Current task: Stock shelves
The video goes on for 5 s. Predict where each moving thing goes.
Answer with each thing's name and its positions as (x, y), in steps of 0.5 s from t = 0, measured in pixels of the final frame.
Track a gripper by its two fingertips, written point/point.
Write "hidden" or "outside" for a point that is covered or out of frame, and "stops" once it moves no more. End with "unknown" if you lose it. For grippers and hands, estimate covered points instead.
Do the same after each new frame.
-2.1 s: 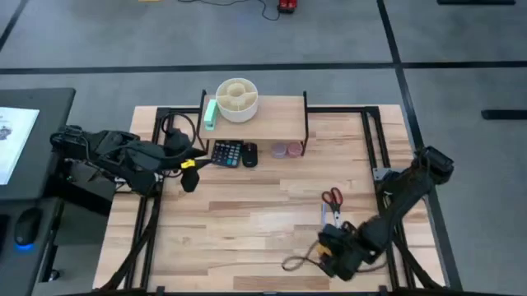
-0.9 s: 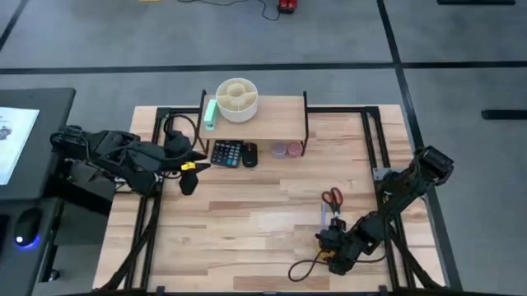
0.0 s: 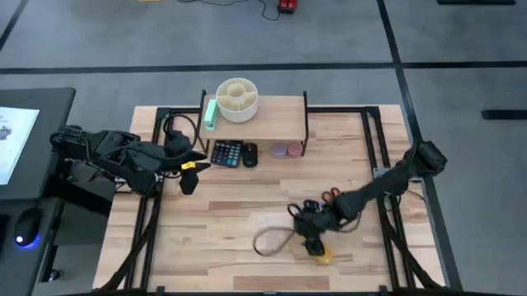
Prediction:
white round desk organizer: (237, 99) (237, 99) (237, 99) (237, 100) (237, 100) (243, 99) (243, 109) (239, 151) (252, 208) (263, 222) (257, 218)
left gripper: (207, 156)/(212, 165) (207, 156)/(212, 165) (207, 155)/(212, 164) (207, 154)/(212, 162) (207, 153)/(212, 161) (207, 152)/(212, 160) (207, 154)/(212, 162) (206, 163)/(210, 171) (204, 173)/(206, 182) (201, 182)/(202, 192) (200, 185)/(202, 194)
right gripper: (303, 238)/(305, 217) (263, 173)/(265, 151) (250, 136)/(251, 115) (242, 116)/(243, 98) (246, 117)/(246, 101) (249, 111)/(249, 102) (248, 121)/(248, 112) (245, 163)/(245, 154) (254, 221)/(254, 212) (263, 235)/(265, 227) (258, 231)/(260, 221)

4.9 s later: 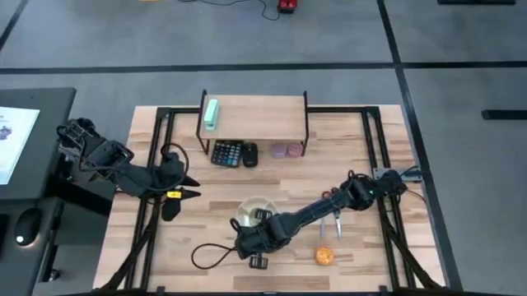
left gripper: (200, 185)/(202, 194) (201, 183)/(203, 192) (203, 165)/(207, 174) (204, 132)/(215, 138) (203, 113)/(221, 114) (204, 113)/(222, 114) (207, 113)/(224, 116) (211, 114)/(225, 116) (215, 115)/(227, 117) (213, 114)/(226, 116) (210, 111)/(222, 113)
right gripper: (258, 231)/(259, 222) (259, 233)/(262, 217) (270, 226)/(273, 203) (294, 201)/(297, 177) (311, 178)/(314, 157) (303, 176)/(305, 156) stops

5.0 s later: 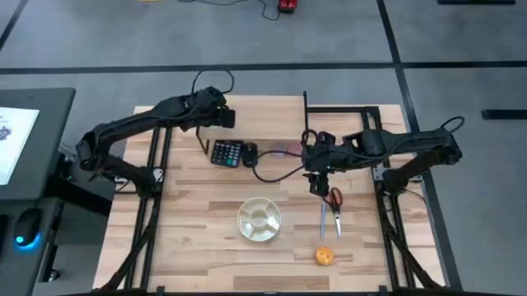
mint green stapler: (216, 111) (214, 124) (213, 137) (209, 152) (203, 167) (197, 173) (196, 183) (190, 187) (186, 191) stops
left gripper: (210, 111)/(222, 113) (208, 124)/(221, 127) (207, 138)/(219, 141) (203, 153)/(215, 157) (197, 168)/(209, 171) (190, 175)/(203, 177) (189, 184)/(202, 186) (184, 188)/(197, 190) (179, 191)/(193, 192) stops

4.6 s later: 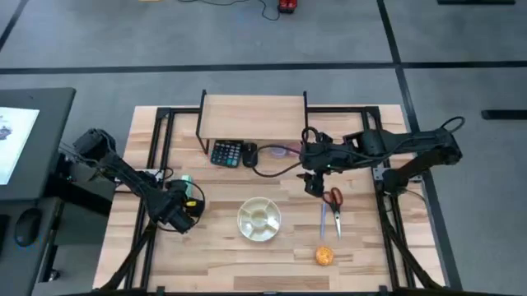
mint green stapler: (186, 191) (186, 190) (186, 191) (187, 192) (188, 194) (188, 196) (188, 200) stops
left gripper: (175, 191)/(197, 192) (175, 189)/(196, 191) (178, 186)/(198, 190) (185, 179)/(204, 187) (194, 175)/(210, 187) (200, 179)/(212, 192) (201, 184)/(210, 198) (201, 187)/(209, 203) stops
right gripper: (296, 174)/(298, 155) (296, 174)/(298, 155) (291, 170)/(296, 156) (279, 160)/(292, 157) (270, 149)/(289, 156) (269, 148)/(289, 152) stops

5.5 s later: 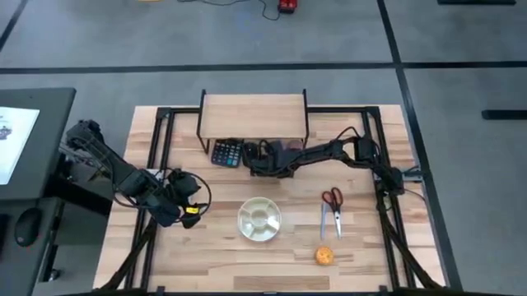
right gripper: (271, 145)/(287, 149) (270, 144)/(285, 148) (269, 144)/(284, 148) (268, 149)/(283, 153) (274, 170)/(289, 174) (301, 193)/(316, 197) (333, 229)/(348, 233) (353, 260)/(368, 264) (349, 263)/(364, 267) (346, 258)/(364, 263) (343, 240)/(363, 245)

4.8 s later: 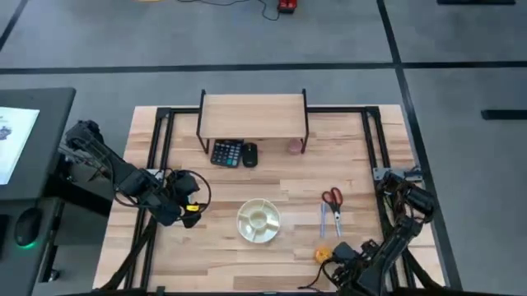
right gripper: (343, 255)/(363, 260) (343, 218)/(363, 223) (315, 185)/(335, 190) (287, 153)/(308, 157) (283, 144)/(303, 148) (285, 143)/(304, 147) (286, 143)/(304, 147) (288, 143)/(303, 148) (288, 146)/(303, 150) (288, 156)/(303, 160) (327, 148)/(341, 154)

